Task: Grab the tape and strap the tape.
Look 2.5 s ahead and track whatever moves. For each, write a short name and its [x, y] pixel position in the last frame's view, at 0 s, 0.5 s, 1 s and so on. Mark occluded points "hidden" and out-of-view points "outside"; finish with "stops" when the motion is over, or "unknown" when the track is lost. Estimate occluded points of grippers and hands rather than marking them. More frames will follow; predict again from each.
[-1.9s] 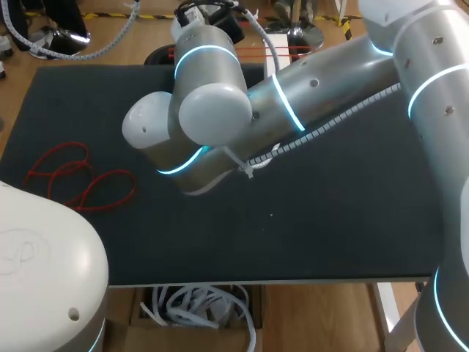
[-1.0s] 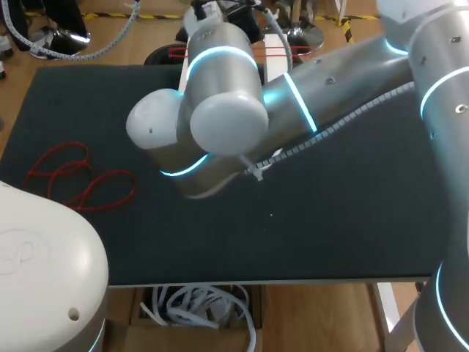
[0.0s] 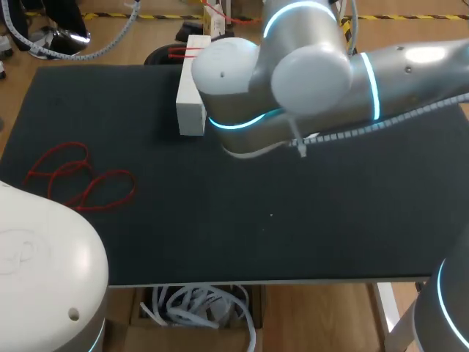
red cord loop: [232, 7] [197, 38] [152, 89] [114, 115] [86, 128] [75, 142]
robot's left gripper: outside [170, 22] [120, 83] [81, 109] [55, 121] [40, 122]

